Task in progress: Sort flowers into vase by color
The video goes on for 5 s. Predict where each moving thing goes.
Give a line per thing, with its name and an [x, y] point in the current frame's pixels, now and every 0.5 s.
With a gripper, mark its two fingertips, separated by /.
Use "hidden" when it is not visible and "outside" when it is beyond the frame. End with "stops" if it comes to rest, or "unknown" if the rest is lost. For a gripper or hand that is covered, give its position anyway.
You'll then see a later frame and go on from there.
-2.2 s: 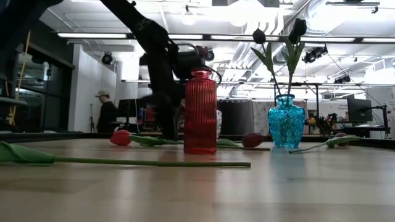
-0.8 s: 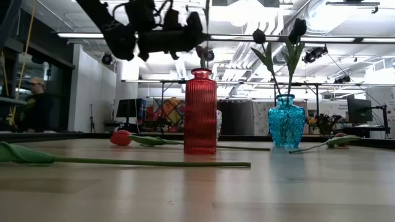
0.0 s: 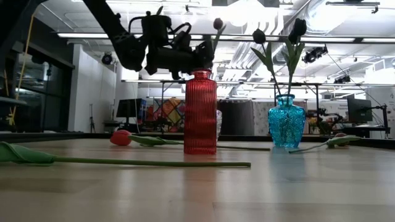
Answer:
dark purple tulip: [211, 60] [214, 60] [220, 67] [222, 69] stops
robot's left gripper: [212, 64]/[212, 64] [215, 69]/[215, 69] [216, 76]/[216, 76] [214, 76]/[221, 74] [187, 67]/[194, 62] [146, 62]/[152, 53] [136, 81]/[141, 71] [140, 79]/[141, 68] [125, 46]/[123, 33] [133, 36]/[134, 23] [134, 37]/[135, 25]
robot's right gripper: outside outside outside outside outside outside [291, 12]/[297, 26] [275, 80]/[280, 87] [322, 118]/[336, 121] [328, 127]/[352, 135] [319, 138]/[340, 146]

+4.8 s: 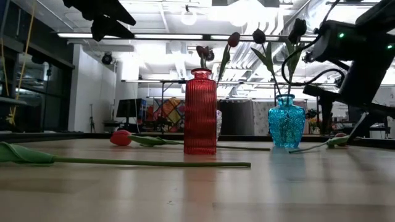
dark purple tulip: [222, 70] [222, 70] [222, 70] [222, 70] [222, 70] [222, 70] [221, 70] [221, 70] [222, 70] [225, 70] [232, 69]
dark purple tulip: [329, 142] [329, 143] [343, 135] [323, 103] [275, 63] [226, 22] [202, 26] [199, 47] [201, 56] [201, 65] [199, 74]
robot's left gripper: [134, 37]/[135, 25] [134, 37]/[135, 25] [133, 36]/[134, 23] [139, 26]/[140, 13] [149, 3]/outside outside outside outside stops
robot's right gripper: [322, 133]/[343, 142] [323, 145]/[342, 152] [347, 150]/[348, 150] [360, 64]/[361, 64] outside outside [207, 31]/[207, 31] [200, 42]/[200, 42] [202, 55]/[202, 55] [200, 58]/[207, 61] [204, 47]/[217, 54]

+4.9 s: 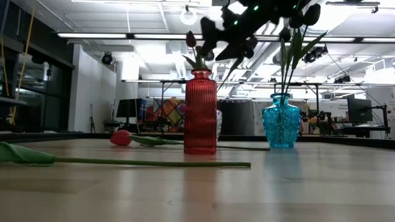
dark purple tulip: [232, 70] [233, 65] [234, 59] [235, 54] [235, 54] [235, 54] [235, 54] [235, 54] [235, 54] [233, 55] [223, 58]
robot's right gripper: [202, 50]/[216, 57] [203, 13]/[208, 33] [259, 47]/[257, 65] [300, 24]/[293, 50] outside [275, 118]/[275, 118] [271, 124]/[271, 124] [272, 118]/[272, 118] [262, 97]/[262, 97] [234, 49]/[234, 49] [223, 35]/[223, 35]

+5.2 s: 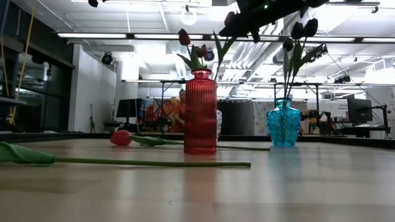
dark purple tulip: [220, 59] [211, 72] [210, 77] stops
red tulip: [182, 142] [182, 142] [182, 142] [182, 142] [182, 142] [182, 142] [182, 142] [183, 142] [217, 94] [228, 45] hidden
robot's right gripper: [221, 33]/[221, 33] [195, 45]/[195, 45] [204, 20]/[204, 20] [223, 11]/[223, 15] [246, 72]/[248, 83] [221, 123]/[223, 124] [215, 145]/[217, 144] [220, 152]/[220, 152] [254, 106]/[254, 106] [244, 1]/[244, 1] outside

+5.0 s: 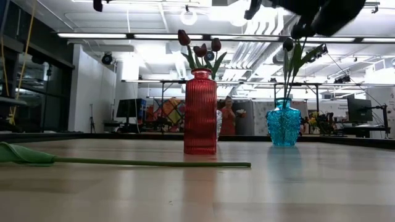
red tulip: hidden hidden hidden [209, 0] [209, 0] [210, 0] [202, 0] [189, 0] [175, 0] [171, 3] [169, 7]
robot's left gripper: outside outside outside [169, 7]/outside outside [155, 7]/outside [155, 13]/outside [177, 7]/outside outside outside outside
robot's right gripper: outside outside outside outside outside [232, 3]/[232, 3] outside [209, 8]/[209, 8] [188, 26]/[188, 26] [185, 17]/[185, 17] [182, 33]/[182, 33]

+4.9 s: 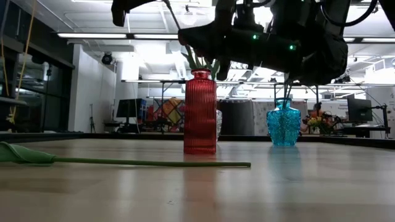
red tulip: [168, 6] [175, 15] [182, 24] [185, 31] [185, 32] [185, 31] [187, 24] [189, 17] [204, 3] [211, 12] [221, 28]
red ribbed glass vase: [201, 113] [208, 113] [215, 113] [216, 113] [216, 113] [216, 113] [216, 113] [216, 113] [219, 113] [225, 113] [225, 113]
robot's right gripper: [182, 33]/[182, 33] [181, 30]/[181, 30] [201, 53]/[201, 53] [200, 50]/[202, 57] [201, 45]/[208, 58] [199, 6]/[204, 24] [179, 29]/[186, 42] [180, 34]/[182, 38] [198, 5]/[199, 6] [207, 21]/[207, 21] [216, 29]/[217, 30]

